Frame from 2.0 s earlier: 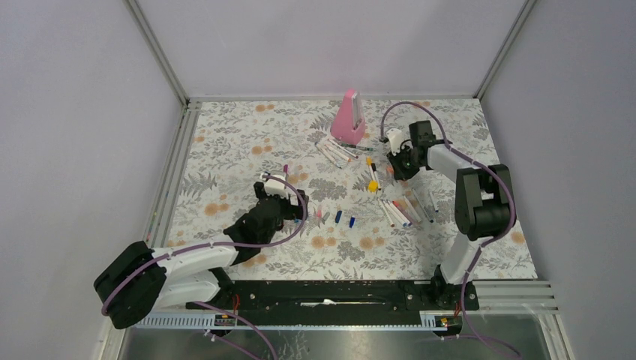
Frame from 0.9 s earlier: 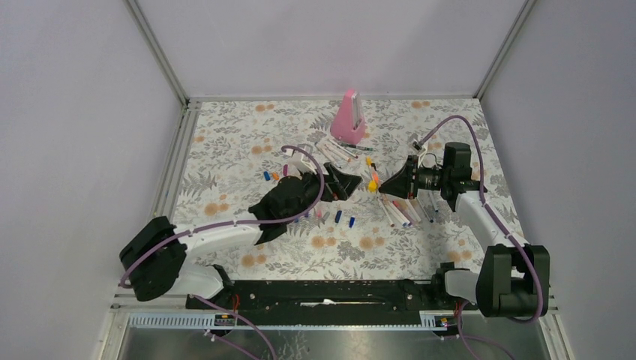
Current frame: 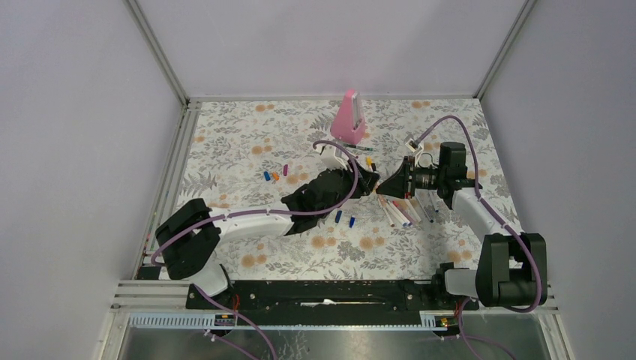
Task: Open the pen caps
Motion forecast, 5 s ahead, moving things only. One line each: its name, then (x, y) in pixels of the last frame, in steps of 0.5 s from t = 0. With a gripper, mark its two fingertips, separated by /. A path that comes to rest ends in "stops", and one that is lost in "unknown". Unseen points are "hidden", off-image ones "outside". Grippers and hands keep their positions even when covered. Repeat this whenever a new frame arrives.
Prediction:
orange pen body: (381, 193) (380, 194) (380, 195) (379, 194) (375, 186) (372, 185) (380, 195) (415, 185) (436, 188) (446, 197) (445, 203)
orange pen cap: (377, 183) (376, 184) (376, 184) (375, 183) (371, 175) hidden hidden hidden hidden (322, 216) hidden
robot's left gripper: (367, 175)/(378, 174) (371, 175)/(375, 175) (373, 175)/(375, 175) (374, 172)/(376, 172) (365, 163)/(367, 163) (355, 148)/(357, 148) (289, 100)/(291, 99) (310, 165)/(312, 165) (321, 203)/(323, 203) (323, 207)/(325, 208) (331, 215)/(333, 216)
robot's right gripper: (376, 190)/(376, 189) (375, 193)/(375, 192) (374, 194)/(375, 191) (373, 194)/(373, 192) (370, 188)/(370, 188) (367, 181)/(367, 181) (373, 201)/(373, 201) (417, 186)/(417, 186) (445, 192)/(445, 192) (443, 201)/(446, 200) (441, 199)/(448, 198)

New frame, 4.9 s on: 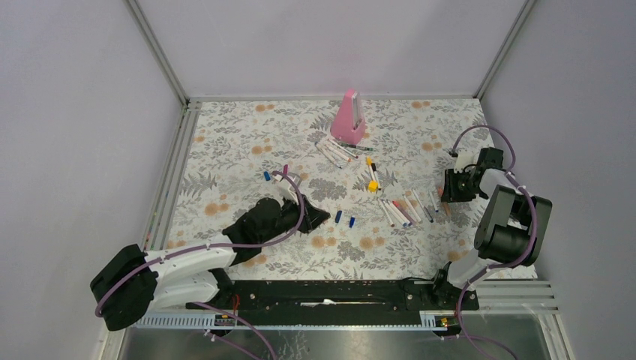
robot's left gripper: (327, 213)/(329, 214) (347, 222)/(349, 222) (366, 226)/(368, 227) (363, 225)/(370, 229) (353, 214)/(363, 219) (290, 199)/(319, 205) (269, 201)/(298, 203) stops
robot's right gripper: (441, 199)/(448, 199) (440, 190)/(448, 189) (436, 185)/(444, 183) (433, 183)/(442, 181) (425, 186)/(434, 182) (396, 193)/(404, 183) (376, 173)/(382, 169) stops

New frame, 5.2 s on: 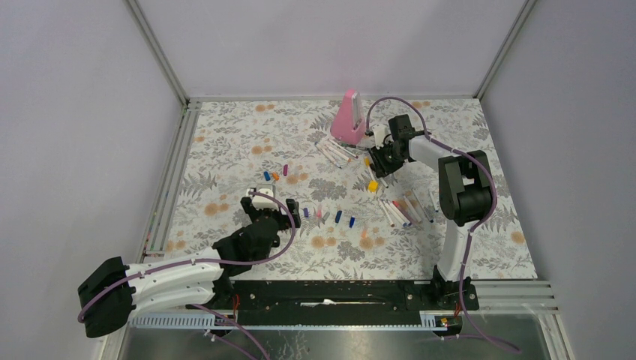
white pen body with black tip: (382, 179) (389, 177) (395, 179) (399, 178) (398, 180) (393, 189) (392, 190) (391, 191) (389, 192) stops
black pen cap: (374, 167) (376, 167) (384, 168) (389, 164) (388, 165) (384, 173) (384, 175) hidden hidden hidden hidden
robot's left gripper: (268, 201)/(297, 202) (268, 201)/(297, 202) (268, 202)/(297, 203) (269, 202)/(298, 204) (284, 192)/(313, 194) (334, 176)/(358, 176) (365, 172)/(386, 167) (376, 172)/(389, 168) (383, 172)/(385, 172) (381, 175)/(383, 174) (382, 169)/(384, 169)
robot's right gripper: (377, 176)/(383, 173) (383, 174)/(385, 173) (389, 173)/(390, 173) (397, 170)/(398, 170) (393, 176)/(394, 176) (388, 185)/(388, 185) (387, 184)/(388, 184) (386, 186)/(386, 185) (385, 187)/(385, 186) (382, 190)/(386, 184) (378, 190)/(378, 190)

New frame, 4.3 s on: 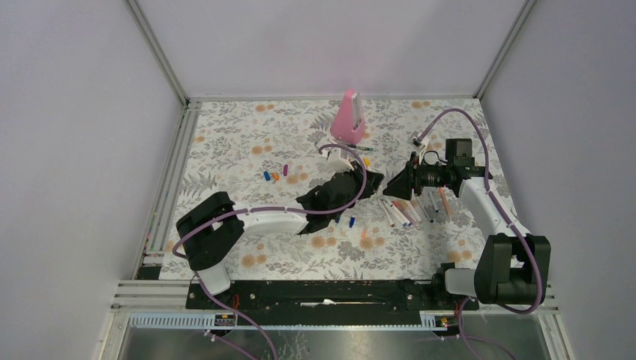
white pen body with black tip: (388, 193) (385, 191) (383, 189) (392, 193) (414, 189) (429, 185) (433, 187) (437, 188) (440, 190) (451, 196) (455, 196)
robot's left gripper: (380, 176)/(382, 175) (383, 171)/(385, 171) (373, 151)/(375, 151) (314, 108)/(316, 107) (300, 169)/(301, 169) (337, 225)/(339, 226) (378, 233)/(380, 234) (383, 234)/(385, 235) (376, 229)/(386, 235) (352, 211)/(374, 223) (323, 207)/(349, 218)
robot's right gripper: (383, 191)/(387, 184) (379, 191)/(379, 190) (376, 182)/(376, 181) (384, 191)/(384, 191) (408, 189)/(408, 188) (430, 184)/(430, 184) (435, 183)/(435, 183) (435, 184)/(435, 184) (437, 185)/(437, 185) (448, 190)/(449, 190) (452, 191)/(453, 191)

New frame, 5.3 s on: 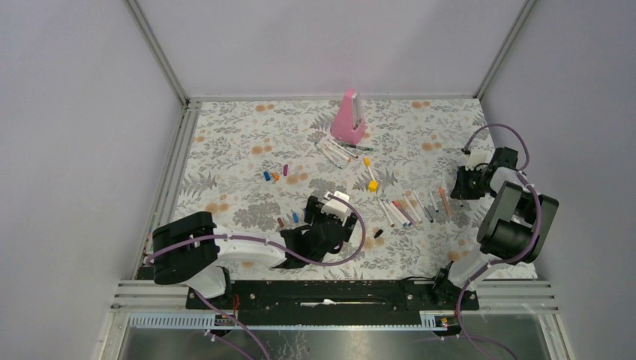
white pen body with yellow tip: (372, 174) (372, 174) (372, 174) (372, 174) (372, 174) (372, 174) (376, 173) (380, 172) (389, 174) (397, 176) (401, 174)
yellow pen cap: (367, 162) (367, 162) (367, 162) (367, 162) (367, 162) (367, 162) (367, 163) (369, 163) (377, 164) (385, 164) (391, 160)
robot's left gripper: (322, 206)/(348, 216) (321, 204)/(347, 215) (316, 202)/(344, 210) (297, 206)/(325, 210) (293, 210)/(320, 212) (289, 209)/(317, 210) (287, 208)/(315, 207) (288, 208)/(316, 207) (292, 209)/(319, 209) (304, 209)/(329, 210) (319, 208)/(341, 208)
robot's right gripper: (452, 196)/(454, 195) (451, 198)/(456, 198) (451, 184)/(459, 184) (419, 176)/(428, 170) (375, 175)/(384, 169) (369, 168)/(377, 164) (370, 170)/(375, 168) (377, 170)/(379, 168) (381, 171)/(383, 169) (388, 171)/(389, 171) (400, 170)/(400, 169)

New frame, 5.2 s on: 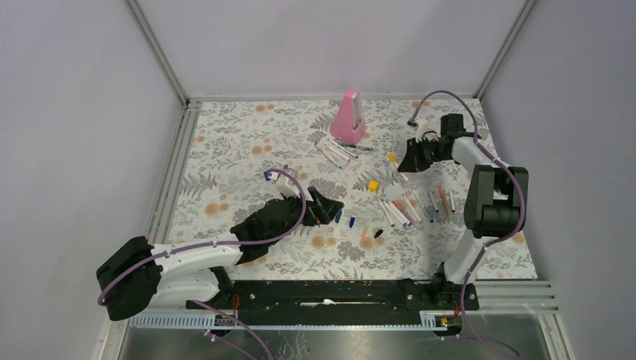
white pen body with yellow tip: (401, 172) (392, 185) (391, 188) (390, 190) (388, 191) (389, 191) (390, 183) (391, 191) (407, 186) (413, 180) (405, 175)
yellow pen cap: (393, 158) (382, 170) (382, 174) (383, 176) hidden hidden hidden hidden hidden hidden hidden
robot's left gripper: (322, 204)/(342, 203) (353, 183)/(372, 180) (369, 174)/(388, 168) (377, 175)/(385, 172) (383, 174)/(385, 173) (388, 176)/(390, 175) (383, 163)/(385, 162) (320, 87)/(322, 85) (306, 140)/(308, 139) (307, 182)/(309, 182) (316, 182)/(318, 182)
robot's right gripper: (398, 170)/(399, 169) (389, 184)/(390, 183) (388, 187)/(388, 187) (388, 187)/(388, 187) (386, 189)/(387, 188) (384, 191)/(388, 188) (382, 183)/(382, 183) (384, 193)/(384, 193) (403, 182)/(403, 182) (408, 172)/(408, 172) (393, 167)/(393, 167)

